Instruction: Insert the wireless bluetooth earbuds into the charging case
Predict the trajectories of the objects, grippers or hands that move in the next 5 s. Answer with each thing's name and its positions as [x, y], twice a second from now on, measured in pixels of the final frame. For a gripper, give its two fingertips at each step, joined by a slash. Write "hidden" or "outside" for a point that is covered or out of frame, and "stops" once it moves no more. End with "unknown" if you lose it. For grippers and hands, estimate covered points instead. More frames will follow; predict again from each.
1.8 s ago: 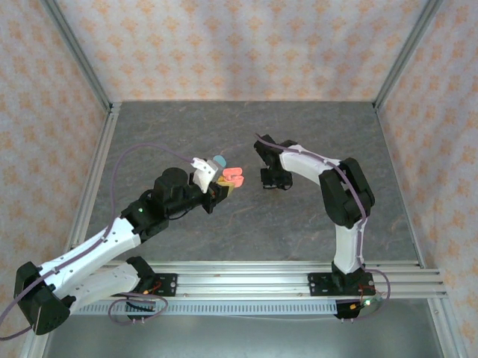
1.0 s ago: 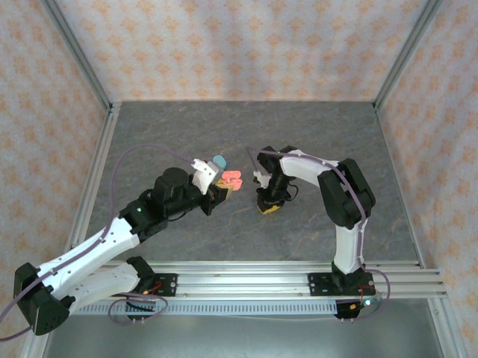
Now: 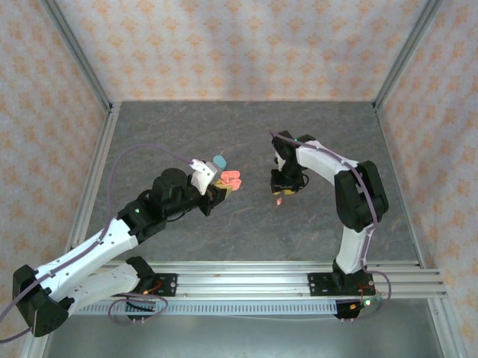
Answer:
pink charging case: [231, 181] [231, 181] [231, 181] [233, 180] [236, 180] [239, 179] [240, 179] [242, 179] [240, 180] stops
pink earbud: [279, 201] [276, 202] [257, 204] [247, 204] [250, 203] [253, 201] [254, 200] stops
robot's left gripper: [226, 184]/[228, 186] [226, 184]/[229, 187] [226, 184]/[229, 187] [226, 184]/[229, 186] [230, 183]/[233, 185] [234, 183]/[237, 186] [237, 182]/[240, 184] [238, 182]/[240, 184] [235, 183]/[237, 186] stops
robot's right gripper: [277, 193]/[285, 193] [279, 201]/[283, 202] [253, 198]/[254, 199] [252, 201]/[257, 202] [266, 198]/[269, 198] [256, 200]/[257, 200] [277, 190]/[285, 194] [251, 184]/[256, 185] [250, 195]/[252, 194] [259, 197]/[261, 197] [264, 207]/[266, 207]

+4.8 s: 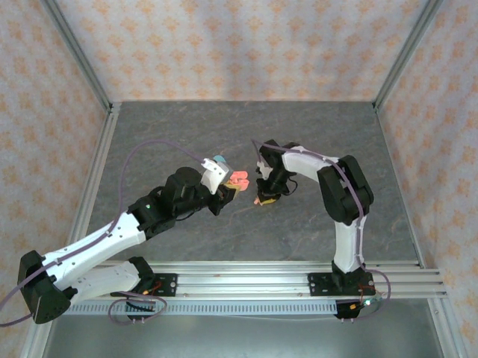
pink charging case: [238, 181] [236, 182] [235, 183] [235, 183] [235, 183] [233, 183] [236, 180] [246, 173] [254, 164] [256, 159] [256, 158]
pink earbud: [257, 201] [258, 202] [258, 202] [257, 203] [258, 203] [260, 205] [266, 184] hidden hidden [261, 155] [258, 157]
robot's left gripper: [234, 184]/[236, 186] [231, 185]/[234, 188] [230, 186]/[233, 188] [230, 186]/[232, 189] [230, 186]/[232, 189] [229, 186]/[231, 188] [229, 185]/[232, 188] [243, 173]/[246, 176] [249, 167]/[252, 170] [251, 162]/[253, 165] [251, 162]/[254, 164]
robot's right gripper: [263, 203]/[265, 203] [261, 198]/[268, 198] [252, 197]/[259, 196] [252, 201]/[259, 200] [254, 201]/[259, 200] [259, 203]/[261, 203] [265, 178]/[267, 178] [277, 148]/[280, 148] [270, 144]/[273, 144] [266, 148]/[268, 148] [264, 152]/[266, 151]

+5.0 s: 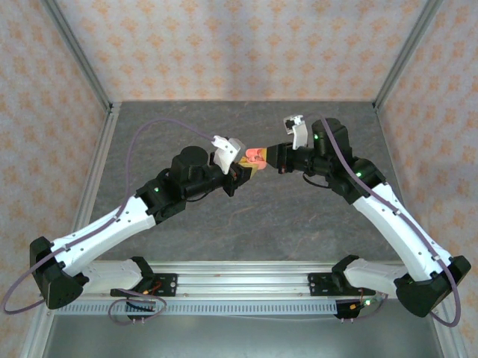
pink charging case: [256, 158] [257, 158] [258, 158] [259, 159] [256, 157] [243, 163] [245, 185] [245, 200] stops
robot's left gripper: [251, 162]/[254, 164] [252, 161]/[255, 164] [253, 161]/[256, 164] [254, 160]/[256, 164] [251, 155]/[253, 158] [233, 162]/[236, 163] [244, 192]/[246, 192] [237, 201]/[246, 202] [202, 165]/[227, 172] [148, 171]/[175, 171] [145, 167]/[170, 165]
robot's right gripper: [264, 152]/[266, 151] [260, 156]/[267, 154] [270, 128]/[277, 128] [257, 144]/[262, 145] [260, 146]/[265, 147] [284, 148]/[298, 153] [319, 173]/[344, 185] [330, 175]/[357, 186] [337, 176]/[363, 187] [332, 167]/[357, 176] [331, 162]/[355, 171]

